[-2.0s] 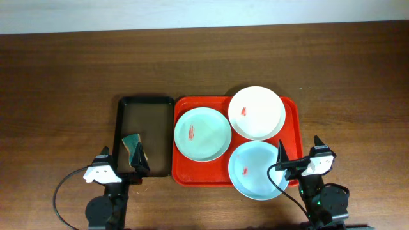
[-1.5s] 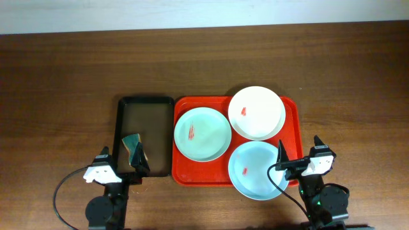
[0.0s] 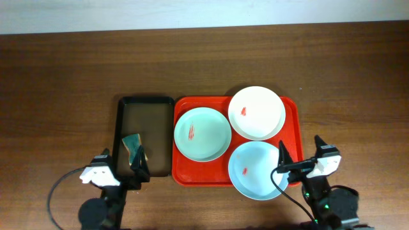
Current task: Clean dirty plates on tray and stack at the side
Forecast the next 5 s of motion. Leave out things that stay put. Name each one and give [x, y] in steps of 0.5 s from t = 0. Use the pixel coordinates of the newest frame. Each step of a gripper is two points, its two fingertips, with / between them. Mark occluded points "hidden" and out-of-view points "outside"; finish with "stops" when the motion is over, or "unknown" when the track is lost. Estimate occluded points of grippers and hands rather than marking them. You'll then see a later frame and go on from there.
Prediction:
robot's left gripper: [109, 149]/[140, 147] [85, 153]/[127, 153] [123, 138]/[131, 137] [126, 139]/[132, 138] [124, 142]/[134, 140] [124, 142]/[134, 140] [124, 143]/[134, 141] [124, 143]/[135, 141] [123, 149]/[135, 145] [132, 150]/[139, 148] [128, 147]/[136, 144]
robot's right gripper: [282, 141]/[315, 137] [302, 147]/[342, 141] [254, 117]/[264, 117] [239, 126]/[253, 126] [228, 132]/[236, 132] [230, 135]/[233, 135] [229, 136]/[232, 136] [229, 136]/[231, 136] [231, 141]/[231, 141] stops

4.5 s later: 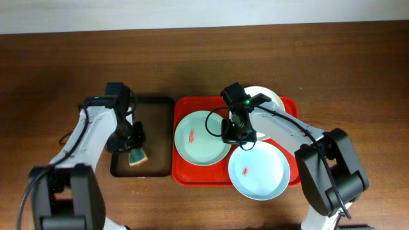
green and yellow sponge: [135, 149] [135, 150] [136, 147] [142, 134] [150, 139] [148, 130] [154, 127] [186, 125] [187, 133] [188, 130] [189, 127]
robot's left gripper: [132, 150]/[139, 148] [128, 147]/[136, 144] [134, 150]/[134, 150] [142, 131]/[142, 131] [151, 141]/[151, 141] [147, 133]/[147, 133] [156, 127]/[156, 127] [187, 127]/[187, 127] [189, 133]/[189, 133] [193, 123]/[193, 123] [190, 135]/[190, 135]

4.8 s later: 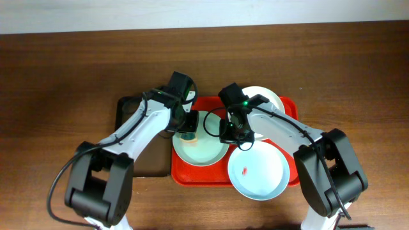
green and yellow sponge: [189, 128] [189, 126] [188, 127] [183, 132] [175, 131] [168, 130] [177, 131] [191, 132] [194, 133] [197, 141] [146, 131]
robot's left gripper: [190, 129]/[190, 129] [199, 140]/[199, 140] [189, 127]/[189, 127] [191, 131]/[191, 131] [156, 137]/[156, 137] [157, 133]/[157, 133] [187, 129]/[187, 129] [196, 139]/[196, 139] [188, 132]/[188, 132] [195, 142]/[195, 142] [147, 130]/[147, 130]

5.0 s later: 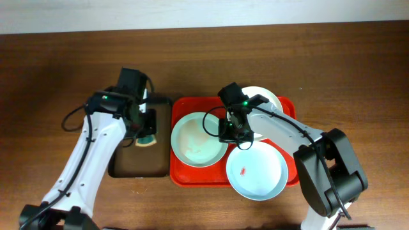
pale green plate: [199, 139] [199, 139] [200, 140] [200, 140] [200, 140] [202, 139] [193, 125] [174, 111] [155, 96] [135, 82] [126, 80]
green and yellow sponge: [146, 131] [150, 148] [150, 152] stops
robot's left gripper: [147, 130]/[147, 130] [149, 148]/[149, 148] [134, 138]/[153, 135] [94, 129]/[128, 116] stops
robot's right gripper: [227, 140]/[227, 140] [227, 140]/[227, 140] [223, 140]/[229, 141] [222, 140]/[229, 141] [222, 140]/[229, 141] [229, 140]/[230, 140] [221, 127]/[221, 127] [191, 104]/[191, 104] [176, 86]/[177, 86] [163, 65]/[163, 65] [151, 63]/[151, 63]

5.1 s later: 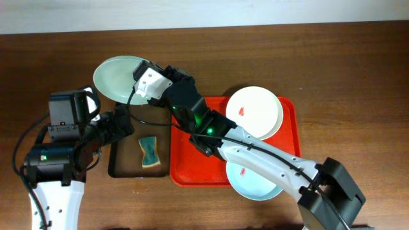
pale green plate: [125, 80] [123, 79] [134, 87] [159, 102] [255, 112] [332, 120] [326, 120] stops
light blue plate: [257, 171] [257, 171] [257, 171] [257, 171] [257, 171] [257, 171] [257, 171] [257, 171] [257, 171] [257, 171] [239, 166]
robot's right gripper: [151, 63]/[152, 63] [152, 61]/[152, 61] [154, 67]/[154, 67] [195, 86]/[195, 86] [339, 103]/[339, 103] [358, 135]/[358, 135] [330, 139]/[339, 147] [291, 149]/[303, 153] [281, 161]/[294, 165] [284, 179]/[288, 181] [272, 178]/[272, 178]

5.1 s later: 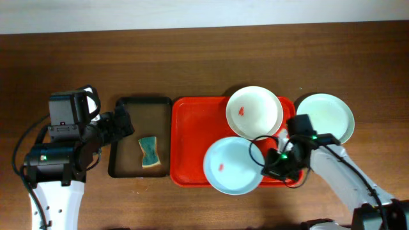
light blue plate: [234, 165] [208, 153] stops
green and yellow sponge: [150, 152] [150, 152] [150, 152] [150, 152] [150, 152] [150, 152] [150, 152] [150, 152] [150, 152] [147, 146] [144, 137]
robot's left gripper: [94, 129]/[128, 116] [94, 129]/[128, 116] [94, 129]/[128, 116] [94, 129]/[128, 116] [94, 129]/[128, 116] [94, 129]/[128, 116] [94, 130]/[128, 117] [127, 147]/[153, 139] [142, 149]/[153, 147] [150, 154]/[150, 154] [145, 134]/[145, 134]
robot's right gripper: [262, 172]/[262, 173] [236, 157]/[236, 157] [234, 143]/[259, 147] [232, 154]/[248, 156] [234, 153]/[244, 154] [234, 156]/[235, 156] [235, 156]/[235, 156] [235, 155]/[235, 156] [235, 155]/[235, 156] [235, 155]/[235, 156] [231, 155]/[239, 156]

